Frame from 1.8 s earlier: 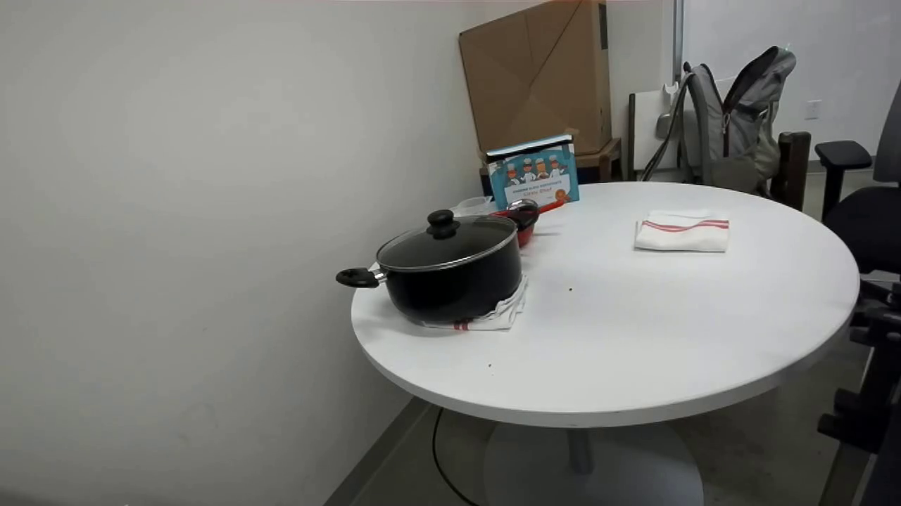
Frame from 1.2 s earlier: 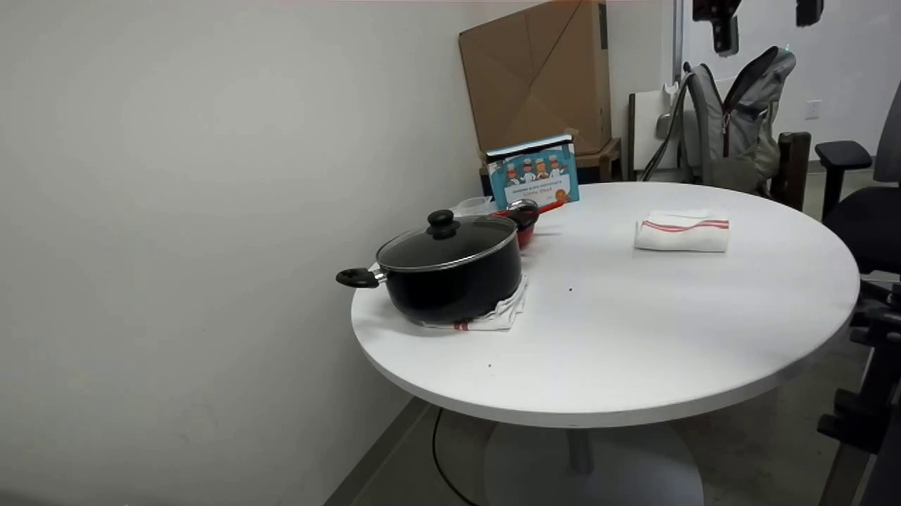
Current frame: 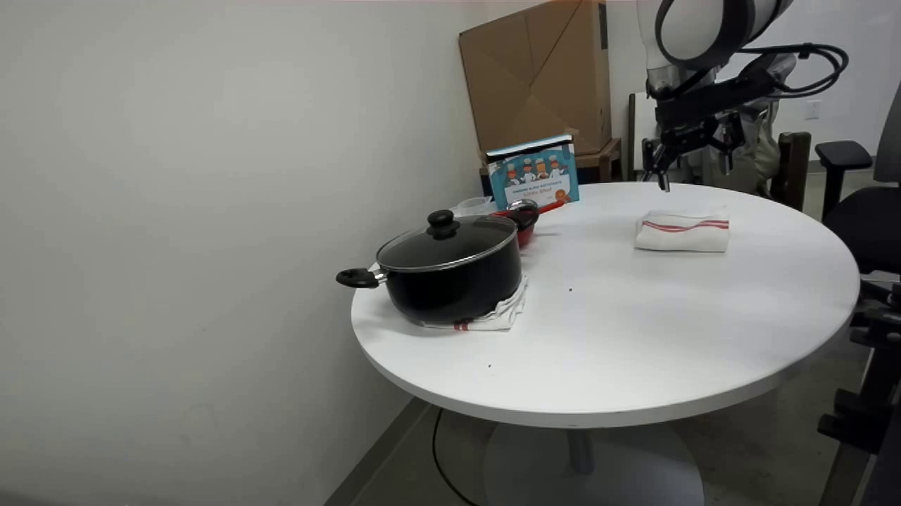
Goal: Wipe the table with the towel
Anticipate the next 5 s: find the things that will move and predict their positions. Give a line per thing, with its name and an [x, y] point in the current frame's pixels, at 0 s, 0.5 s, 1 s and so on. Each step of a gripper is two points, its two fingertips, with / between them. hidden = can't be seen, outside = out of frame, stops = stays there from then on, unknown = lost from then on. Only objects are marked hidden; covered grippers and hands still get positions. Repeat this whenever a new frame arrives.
white towel with red stripes: [681, 232] [681, 232] [680, 232] [670, 232] [658, 233] [647, 238] [638, 246] [630, 254] [621, 294] [641, 372] [693, 455]
gripper: [720, 174]/[667, 191] [727, 200]/[675, 211] [712, 233]/[671, 239] [707, 228]/[658, 235] [689, 224]/[641, 229] [676, 228]/[631, 230] [667, 236]/[648, 236] [650, 249]/[644, 249] [640, 289]/[633, 291] [659, 363]/[653, 368] [715, 451]/[713, 460]

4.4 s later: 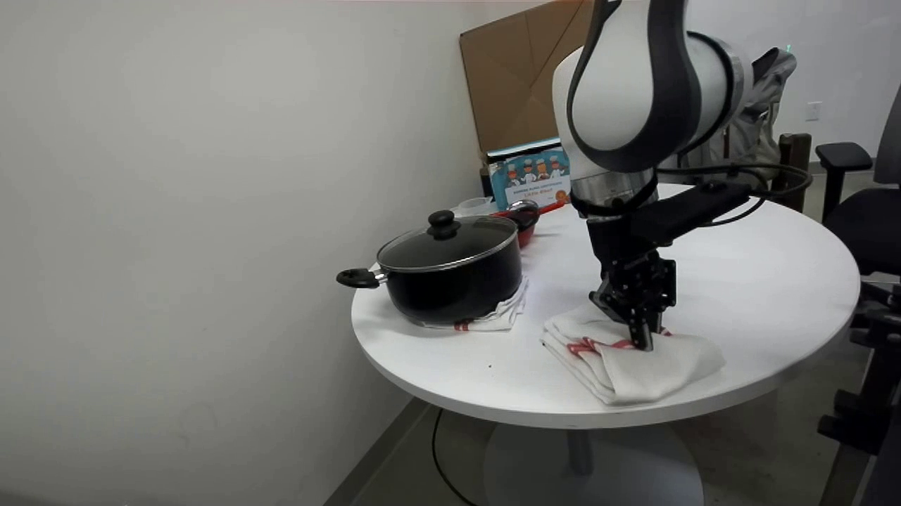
white towel with red stripes: [631, 356] [682, 439] [691, 451] [679, 435] [613, 331] [618, 261] [693, 230] [699, 250] [661, 312] [605, 393] [583, 374]
gripper: [651, 344]/[645, 348] [710, 448]/[708, 457] [710, 428]/[707, 436] [705, 418]/[701, 425] [596, 285]/[591, 289] [618, 236]/[613, 238] [706, 208]/[700, 211] [724, 248]/[718, 251] [677, 292]/[672, 296] [627, 375]/[623, 381] [603, 358]/[599, 364]

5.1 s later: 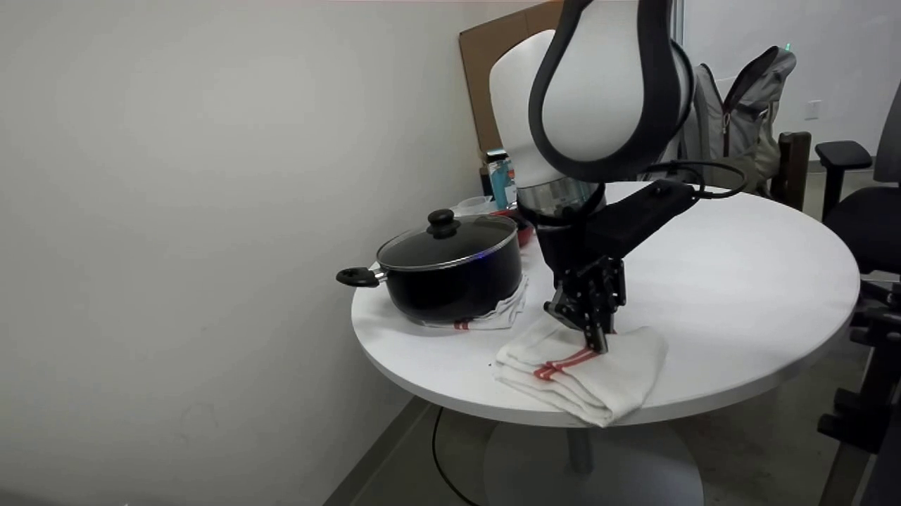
white towel with red stripes: [581, 368] [654, 287] [747, 246] [806, 220] [793, 219] [772, 215] [751, 212] [725, 211] [690, 217] stops
gripper: [605, 348]/[600, 354] [669, 281]/[663, 284] [770, 232]/[763, 235] [846, 213]/[837, 215] [802, 214]/[794, 216] [764, 197]/[757, 199] [771, 194]/[764, 195] [738, 207]/[731, 209] [699, 215]/[693, 216] stops

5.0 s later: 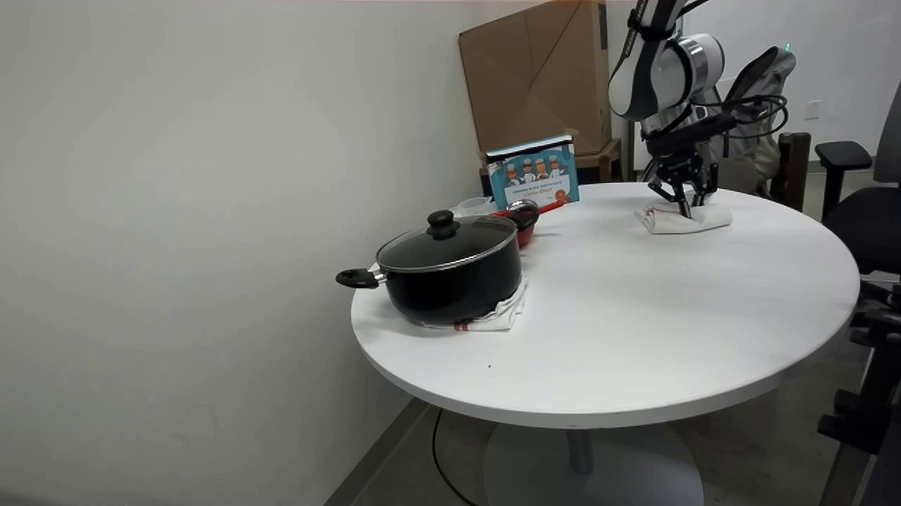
white towel with red stripes: [684, 218] [684, 218] [684, 218] [673, 230] [675, 232] [688, 245] [715, 263] [711, 266] [655, 250] [656, 226] [656, 212]
gripper: [696, 215]/[690, 217] [696, 215]/[690, 217] [696, 215]/[690, 217] [686, 226]/[680, 228] [687, 226]/[682, 228] [700, 239]/[695, 242] [733, 258]/[729, 262] [727, 259]/[723, 263] [663, 244]/[659, 248] [651, 222]/[646, 225] [690, 199]/[685, 201]

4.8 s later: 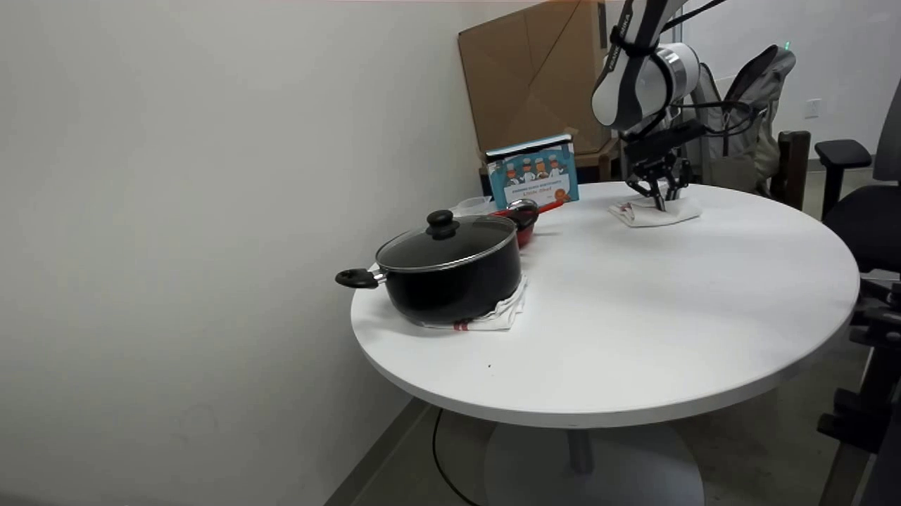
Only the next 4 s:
white towel with red stripes: [656, 212] [655, 212] [654, 211] [655, 212] [685, 224] [720, 237] [778, 258] [816, 271] [816, 271]
gripper: [670, 208]/[664, 210] [717, 191]/[712, 193] [685, 196]/[680, 198] [667, 207]/[663, 209] [685, 217]/[682, 220] [732, 231]/[731, 234] [821, 255]/[826, 268] [853, 251]/[864, 285] [802, 226]/[788, 256]

